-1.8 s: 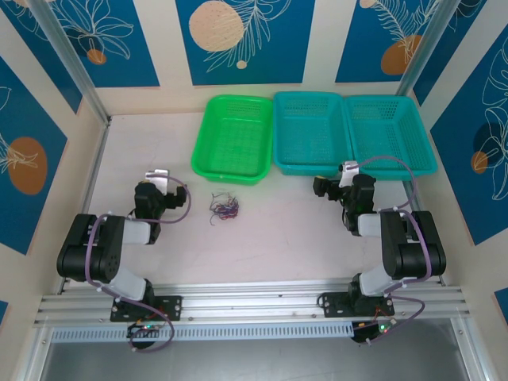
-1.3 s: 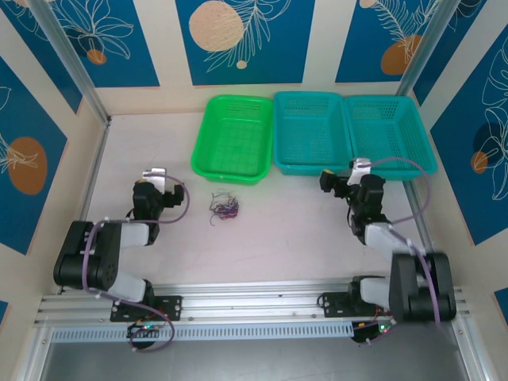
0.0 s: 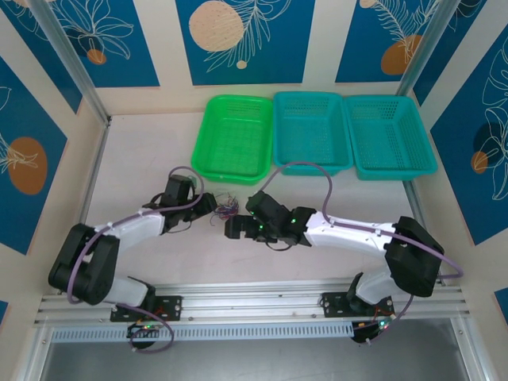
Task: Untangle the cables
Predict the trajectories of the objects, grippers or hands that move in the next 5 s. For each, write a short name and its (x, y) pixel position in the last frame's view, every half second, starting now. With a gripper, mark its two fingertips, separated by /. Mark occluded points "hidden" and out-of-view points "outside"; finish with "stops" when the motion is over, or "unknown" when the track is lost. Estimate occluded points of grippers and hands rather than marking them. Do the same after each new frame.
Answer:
thin black cable: (224, 206) (249, 206) (275, 207) (292, 210) (276, 213) (267, 215) (263, 222) (260, 231) (256, 236) (251, 227) (253, 209)
long thin black cable: (224, 206) (250, 209) (277, 211) (296, 214) (284, 212) (274, 214) (267, 223) (262, 232) (256, 239) (254, 233) (271, 219)
thin red cable: (227, 210) (252, 213) (276, 215) (294, 219) (284, 215) (274, 217) (268, 226) (263, 237) (257, 244) (253, 236) (273, 222)
thin white cable: (225, 205) (251, 207) (276, 210) (295, 213) (283, 210) (272, 211) (266, 221) (262, 231) (256, 239) (253, 233) (271, 218)
thin dark purple cable: (225, 209) (251, 211) (277, 214) (295, 218) (283, 220) (275, 223) (269, 230) (264, 237) (257, 243) (253, 241) (270, 225)
robot's left gripper: (204, 208)/(214, 203) (212, 204)/(212, 204) (205, 205)/(205, 205) (170, 202)/(170, 202) (225, 212)/(232, 219) (250, 217)/(256, 246) (253, 222)/(255, 228) (256, 221)/(256, 222) (255, 220)/(255, 220) (258, 211)/(258, 211) (207, 181)/(208, 182)
robot's right gripper: (230, 229)/(256, 231) (220, 212)/(246, 215) (229, 209)/(232, 210) (301, 217)/(305, 219) (288, 212)/(290, 212) (278, 217)/(280, 217) (282, 219)/(284, 218) (297, 227)/(308, 230) (264, 232)/(277, 229) (251, 221)/(261, 220) (282, 217)/(284, 218)

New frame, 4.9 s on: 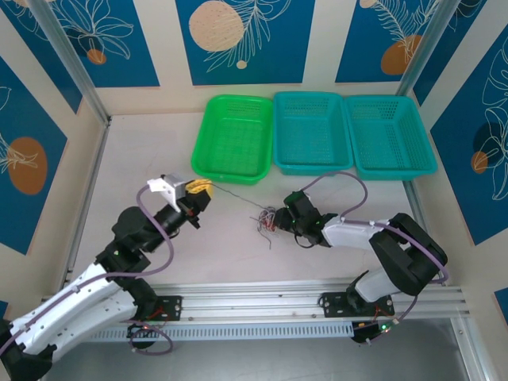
thin black cable: (253, 209) (254, 209) (259, 213) (263, 218) (264, 221) (252, 215) (243, 211) (240, 212) (235, 197) (231, 177) (226, 158)
long thin black cable: (268, 220) (284, 214) (285, 212) (286, 210) (288, 210) (311, 216) (321, 219) (313, 220) (314, 221) (318, 222) (322, 224)
thin red cable: (269, 223) (287, 219) (288, 218) (288, 218) (290, 218) (313, 222) (322, 224) (314, 224) (316, 225) (320, 227) (324, 229)
thin white cable: (268, 219) (285, 214) (285, 213) (285, 212) (287, 212) (311, 217) (321, 220) (314, 221) (315, 222) (319, 224) (322, 226)
thin dark purple cable: (267, 226) (281, 221) (282, 219) (283, 218) (285, 218) (307, 221) (317, 224) (310, 226) (312, 229) (315, 231) (318, 233)
robot's left gripper: (211, 182)/(211, 182) (196, 211)/(202, 212) (189, 206)/(216, 218) (238, 205)/(252, 234) (265, 213)/(268, 225) (238, 193)/(238, 193) (219, 198)/(219, 198) (222, 201)/(222, 201) (173, 191)/(173, 191) (176, 194)/(176, 194) (191, 132)/(191, 132)
robot's right gripper: (279, 216)/(286, 219) (295, 211)/(296, 211) (301, 211)/(301, 211) (298, 207)/(298, 207) (293, 210)/(293, 210) (339, 216)/(340, 216) (336, 220)/(342, 227) (299, 213)/(315, 218) (332, 214)/(345, 222) (313, 209)/(327, 218) (310, 204)/(329, 218)

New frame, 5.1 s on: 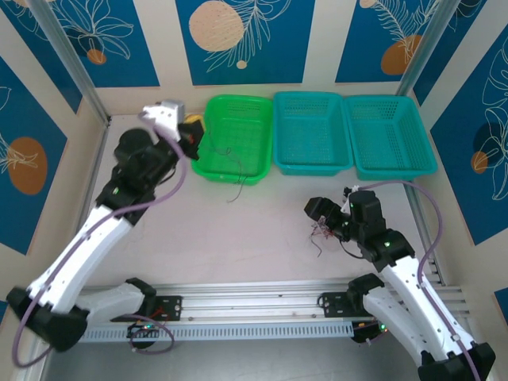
thin black cable: (225, 154) (235, 142) (239, 146) (247, 148) stops
long thin black cable: (322, 224) (321, 225) (321, 225) (321, 225) (306, 225) (289, 225) (283, 225) (279, 214) (271, 208) (247, 206) (238, 210)
thin red cable: (325, 229) (324, 229) (324, 229) (324, 229) (310, 233) (293, 236) (287, 237) (286, 237) (277, 230) (281, 224) (282, 225)
thin white cable: (323, 226) (322, 226) (322, 226) (322, 226) (308, 229) (292, 233) (287, 233) (285, 233) (276, 226) (280, 220) (283, 222)
thin dark purple cable: (319, 233) (319, 233) (319, 233) (319, 233) (304, 235) (286, 238) (281, 240) (279, 240) (272, 233) (276, 227) (278, 226)
robot's left gripper: (200, 117)/(200, 117) (224, 90)/(224, 90) (230, 110)/(239, 112) (221, 116)/(235, 118) (264, 209)/(269, 225) (279, 212)/(283, 232) (286, 212)/(286, 212) (273, 204)/(273, 204) (270, 201)/(270, 201) (218, 183)/(218, 183) (213, 197)/(213, 197)
robot's right gripper: (308, 206)/(326, 219) (307, 209)/(325, 222) (307, 210)/(325, 223) (306, 212)/(323, 225) (302, 215)/(303, 216) (289, 212)/(289, 212) (285, 210)/(287, 211) (299, 222)/(311, 226) (268, 220)/(283, 225) (304, 223)/(305, 224) (302, 211)/(316, 219)

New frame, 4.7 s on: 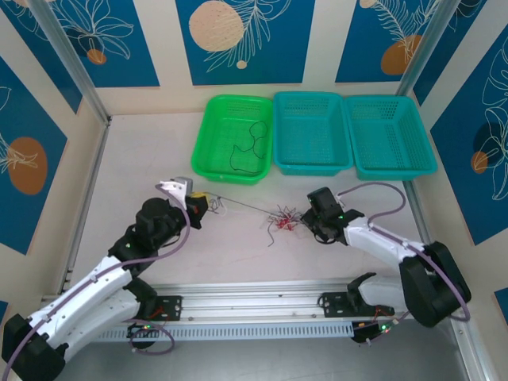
long thin black cable: (233, 206) (241, 212) (245, 211) (249, 210) (261, 202) (275, 198) (279, 198) (283, 204) (288, 209) (288, 211) (274, 209)
thin red cable: (285, 222) (280, 227) (280, 227) (280, 227) (277, 226) (270, 226) (271, 226) (283, 226) (296, 226) (298, 226) (275, 226)
thin white cable: (285, 218) (281, 224) (281, 224) (281, 224) (278, 223) (271, 224) (272, 224) (284, 225) (296, 226) (298, 226) (275, 224)
thin dark purple cable: (280, 225) (276, 227) (276, 227) (276, 227) (274, 227) (267, 227) (268, 226) (283, 226) (297, 226) (300, 226) (275, 225)
robot's left gripper: (206, 194)/(206, 194) (225, 203)/(225, 203) (232, 203)/(233, 204) (250, 210)/(256, 215) (232, 218)/(233, 218) (216, 217)/(223, 217) (196, 218)/(199, 218) (197, 203)/(211, 203) (264, 198)/(271, 220) (286, 200)/(288, 203) (264, 183)/(264, 183)
robot's right gripper: (312, 221)/(312, 221) (271, 212)/(288, 210) (250, 205)/(251, 205) (241, 205)/(241, 205) (298, 182)/(298, 182) (331, 169)/(331, 170) (364, 170)/(364, 171) (319, 171)/(319, 171) (282, 178)/(283, 178) (278, 178)/(278, 178) (290, 194)/(299, 195)

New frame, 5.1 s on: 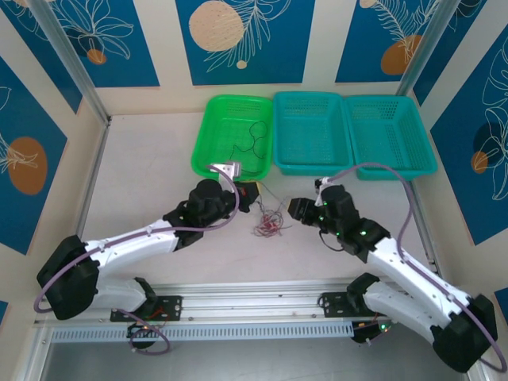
long thin black cable: (271, 208) (253, 206) (238, 202) (200, 202) (203, 215) (214, 217) (225, 219) (214, 214) (199, 210) (186, 177) (194, 127)
thin red cable: (269, 226) (260, 228) (271, 226) (325, 223) (326, 219) (317, 216) (308, 212) (326, 217) (345, 223) (333, 228) (319, 229)
thin white cable: (270, 224) (260, 225) (270, 224) (322, 221) (324, 218) (316, 213) (308, 207) (324, 213) (342, 220) (331, 227) (317, 228)
thin dark purple cable: (269, 225) (257, 228) (269, 225) (319, 224) (320, 219) (310, 217) (301, 215) (320, 218) (339, 222) (326, 227) (311, 228)
robot's left gripper: (258, 183)/(258, 183) (241, 192)/(241, 192) (204, 186)/(204, 186) (146, 194)/(146, 194) (147, 203)/(147, 203) (166, 197)/(182, 195) (229, 206)/(243, 220) (236, 203)/(241, 208) (187, 175)/(187, 175) (178, 154)/(178, 154) (160, 9)/(160, 9)
robot's right gripper: (291, 204)/(301, 206) (262, 221)/(278, 224) (274, 215)/(279, 217) (331, 214)/(332, 216) (334, 208)/(335, 209) (323, 208)/(324, 209) (310, 199)/(311, 200) (307, 203)/(308, 203) (356, 220)/(357, 221) (343, 216)/(344, 217) (323, 220)/(324, 220)

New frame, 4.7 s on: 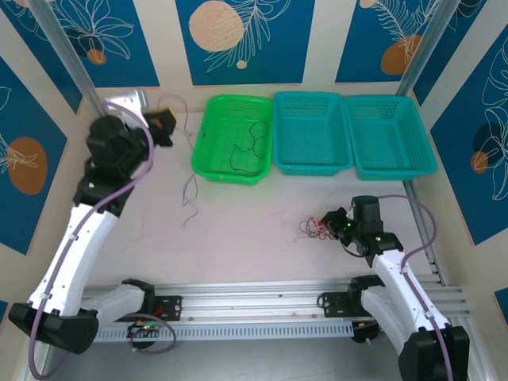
long thin black cable: (187, 155) (199, 108) (216, 106) (227, 131) (228, 142) stops
thin red cable: (319, 229) (319, 229) (319, 230) (320, 229) (315, 228) (308, 227) (301, 229) (298, 227) (297, 226) (314, 233) (316, 237)
thin white cable: (317, 228) (317, 228) (317, 228) (318, 228) (315, 225) (309, 221) (302, 222) (299, 221) (298, 220) (314, 231) (316, 238)
thin dark purple cable: (311, 228) (311, 228) (312, 230) (312, 229) (308, 228) (301, 229) (294, 231) (293, 229) (291, 228) (313, 242) (317, 246)
robot's left gripper: (172, 110)/(172, 110) outside (211, 40)/(211, 40) (211, 95)/(229, 93) (215, 81)/(241, 82) (246, 98)/(267, 123) (251, 189)/(264, 207) (271, 223)/(280, 228) (281, 223)/(281, 223) (214, 187)/(214, 187) (226, 203)/(231, 205)
robot's right gripper: (324, 219)/(325, 220) (323, 220)/(324, 221) (324, 221)/(325, 222) (324, 220)/(325, 220) (325, 219)/(326, 220) (312, 216)/(313, 217) (302, 217)/(303, 218) (301, 215)/(301, 216) (300, 215)/(301, 215) (334, 223)/(335, 224) (323, 226)/(323, 227)

